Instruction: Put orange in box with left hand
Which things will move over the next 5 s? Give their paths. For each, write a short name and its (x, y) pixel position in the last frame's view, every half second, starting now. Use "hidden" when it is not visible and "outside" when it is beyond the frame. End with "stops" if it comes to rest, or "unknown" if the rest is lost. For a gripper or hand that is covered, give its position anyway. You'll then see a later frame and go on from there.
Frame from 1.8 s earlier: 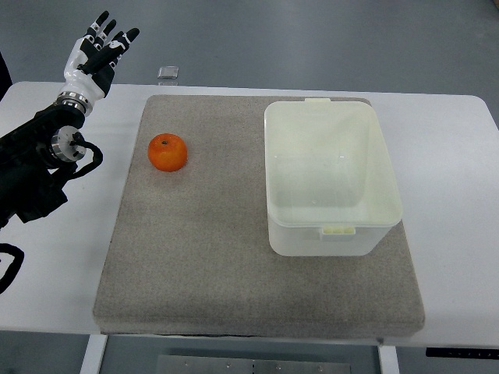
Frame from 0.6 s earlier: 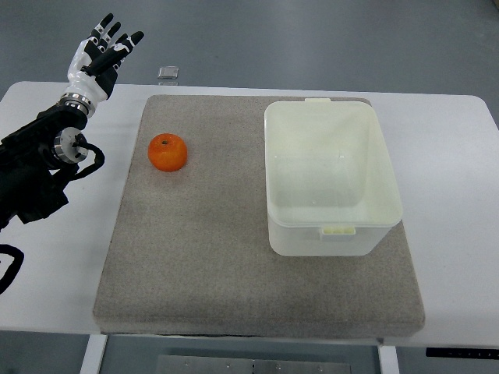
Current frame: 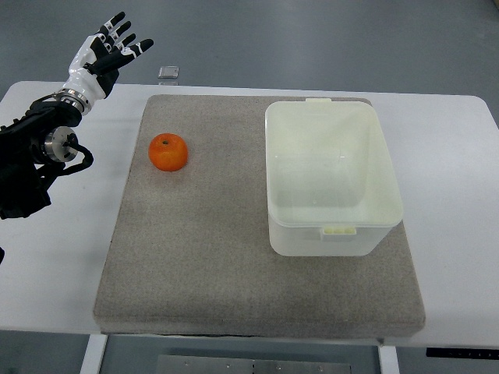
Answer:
robot's left hand: (143, 34) (154, 26) (166, 73) (177, 110) (165, 127) (167, 138) (167, 150) (168, 153) (165, 154) (167, 165) (164, 171)

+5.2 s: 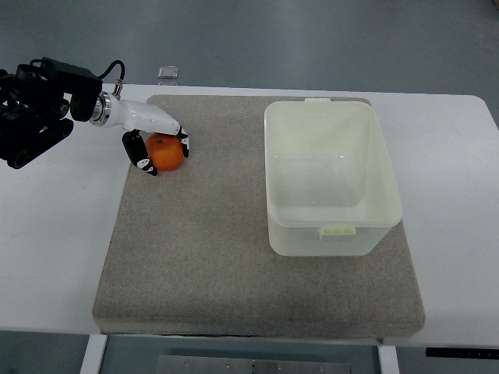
orange: (165, 152) (155, 120) (160, 96) (209, 72) (259, 79) (313, 124) (329, 152) (326, 155) (321, 153) (317, 154) (314, 158)
robot's left hand: (165, 165) (160, 134) (168, 109) (206, 82) (264, 84) (325, 151) (334, 172) (329, 172) (339, 158) (339, 155) (258, 51)

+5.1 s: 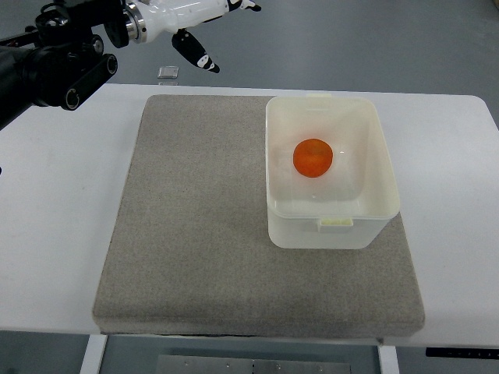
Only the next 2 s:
robot's left hand: (240, 39) (148, 2) outside (113, 20) (128, 26)

